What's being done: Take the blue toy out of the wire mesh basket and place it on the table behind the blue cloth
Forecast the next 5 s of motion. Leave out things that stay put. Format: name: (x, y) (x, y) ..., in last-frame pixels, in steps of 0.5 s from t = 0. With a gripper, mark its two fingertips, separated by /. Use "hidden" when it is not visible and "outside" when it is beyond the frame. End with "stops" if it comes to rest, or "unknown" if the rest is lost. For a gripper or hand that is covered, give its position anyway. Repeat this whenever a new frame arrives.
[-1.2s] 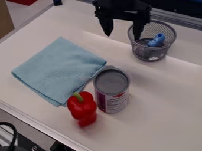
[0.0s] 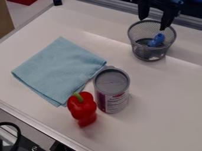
blue and gray toy scoop: (153, 44) (153, 44) (153, 44) (152, 43) (150, 42) (148, 40) (146, 35) (141, 24) (120, 13) (103, 18) (96, 24)
black robot gripper: (142, 20)/(162, 30) (144, 27)/(163, 37) (146, 35)/(164, 43) (146, 38)/(162, 45) (146, 39)/(159, 45) (146, 39)/(156, 44) (145, 34)/(153, 38) (140, 23)/(148, 26) (119, 12)/(128, 15) (100, 17)/(110, 20) (91, 22)/(104, 27)

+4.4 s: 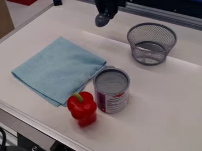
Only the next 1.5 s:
blue and gray toy scoop: (104, 16) (98, 23) (91, 29) (86, 34)
black robot gripper: (102, 15)/(111, 19) (93, 21)/(105, 25) (83, 27)/(99, 32) (75, 32)/(94, 37)

